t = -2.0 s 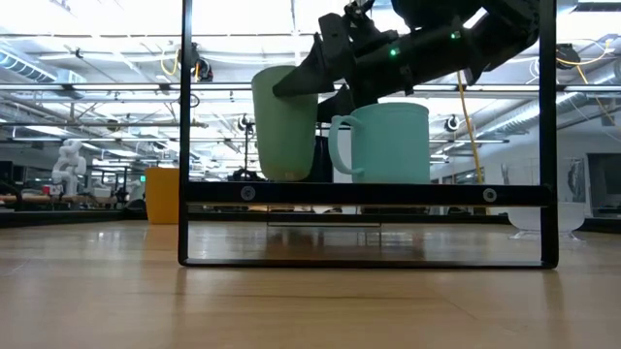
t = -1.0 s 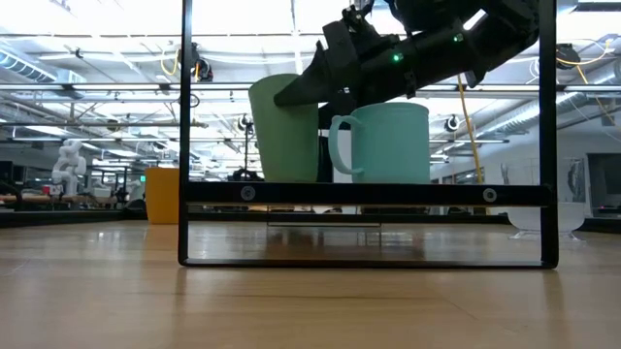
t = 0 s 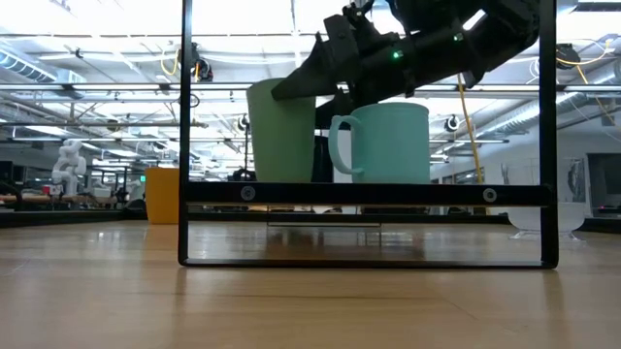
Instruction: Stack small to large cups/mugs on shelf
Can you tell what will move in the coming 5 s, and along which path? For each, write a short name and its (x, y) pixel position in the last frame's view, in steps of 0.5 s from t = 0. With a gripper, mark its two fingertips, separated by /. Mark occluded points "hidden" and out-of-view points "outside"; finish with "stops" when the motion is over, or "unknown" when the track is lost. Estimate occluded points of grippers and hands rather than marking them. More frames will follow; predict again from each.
robot's left gripper: outside outside outside outside outside outside outside outside outside outside (186, 42)/(187, 40)
robot's right gripper: (282, 93)/(304, 118) (283, 96)/(305, 119) (282, 95)/(304, 119) (283, 97)/(304, 120) (286, 108)/(306, 130) (290, 111)/(309, 132) (300, 97)/(316, 123) (327, 62)/(339, 97) outside/(371, 19) outside/(375, 10) outside/(481, 50)

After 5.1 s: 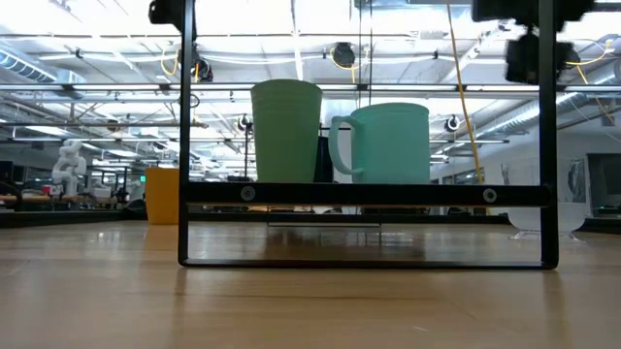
clear glass with white band: (545, 198) (545, 198) (545, 198) (545, 198) (545, 198) (549, 197) (541, 164) (526, 110) (511, 56) (485, 34) (451, 33)
robot's left gripper: (191, 41)/(192, 38) (204, 31)/(205, 29) (203, 30)/(204, 27) (203, 30)/(204, 27) (203, 30)/(204, 27) (202, 30)/(204, 27) (202, 27)/(203, 25) (202, 28)/(203, 25) (203, 30)/(204, 27) (210, 22)/(211, 19) (206, 13)/(206, 10)
robot's right gripper: (514, 7)/(507, 57) (575, 77)/(551, 111) (568, 105)/(545, 125) (579, 114)/(553, 131) (582, 119)/(554, 134) (586, 152)/(556, 163) (583, 180)/(581, 181) (573, 141)/(573, 142) (540, 26)/(540, 26) outside outside

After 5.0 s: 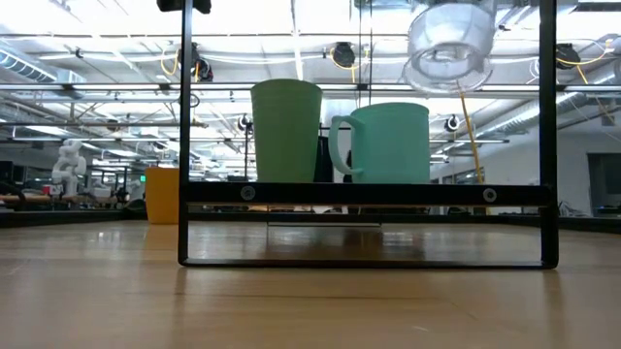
clear glass with white band: (451, 33) (441, 68) (434, 79) (433, 108) (430, 118) (429, 120) stops
robot's right gripper: outside (468, 34)/(468, 34) (452, 57)/(452, 57) (476, 80)/(476, 80) (456, 92)/(456, 92) (454, 97)/(454, 97) (464, 89)/(464, 89) (464, 87)/(449, 100) (475, 86)/(451, 106) (465, 74)/(437, 99) (451, 8)/(426, 42)

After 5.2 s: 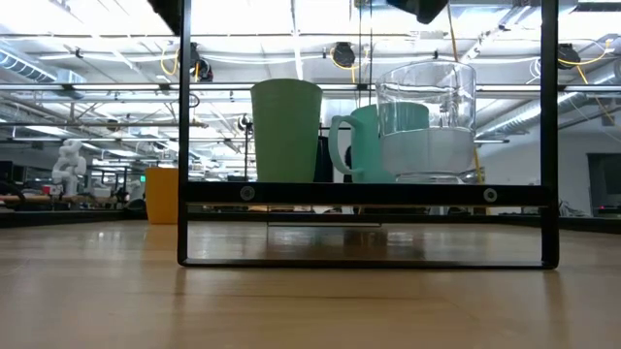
orange plastic cup: (164, 196) (164, 196) (164, 196) (164, 196) (164, 196) (164, 196) (165, 187) (180, 127) (196, 63) (210, 2) (237, 28)
robot's left gripper: (179, 35)/(179, 33) (177, 61)/(176, 60) (157, 119)/(156, 115) (170, 142)/(174, 139) (172, 166)/(176, 163) (175, 170)/(176, 168) (167, 173)/(167, 172) (173, 119)/(173, 119) outside outside outside
robot's right gripper: outside/(424, 26) outside outside outside outside outside outside outside outside/(426, 1) (419, 49)/(420, 58) (397, 16)/(399, 29)

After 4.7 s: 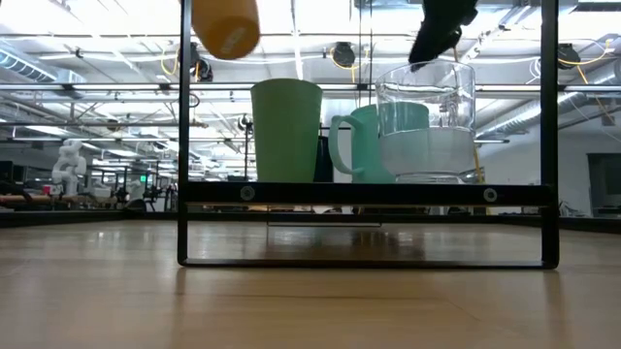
orange plastic cup: (222, 12) (246, 40) (266, 61) (272, 87) (271, 105) (273, 114) (269, 115) (264, 113) (264, 112) (267, 111) (275, 112)
robot's left gripper: outside outside (244, 17)/(244, 17) (257, 47)/(257, 47) (253, 48)/(253, 48) (250, 80)/(249, 80) (251, 86)/(251, 85) (249, 93)/(247, 71) (276, 80)/(277, 48) (298, 84)/(301, 55) (304, 79)/(308, 49)
robot's right gripper: (413, 60)/(414, 69) outside outside outside outside outside outside outside outside outside outside

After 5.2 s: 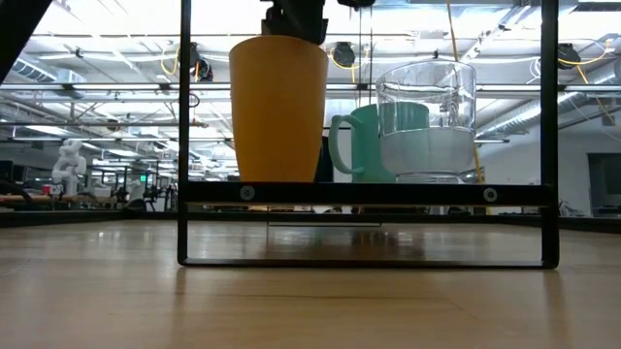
robot's left gripper: (301, 73)/(305, 43) (288, 4)/outside outside outside outside outside outside outside (124, 24)/(100, 4) (140, 56)/(121, 43) (137, 74)/(117, 63)
robot's right gripper: outside outside outside outside outside outside outside outside outside/(497, 17) (512, 45)/(490, 64) (490, 100)/(478, 111)

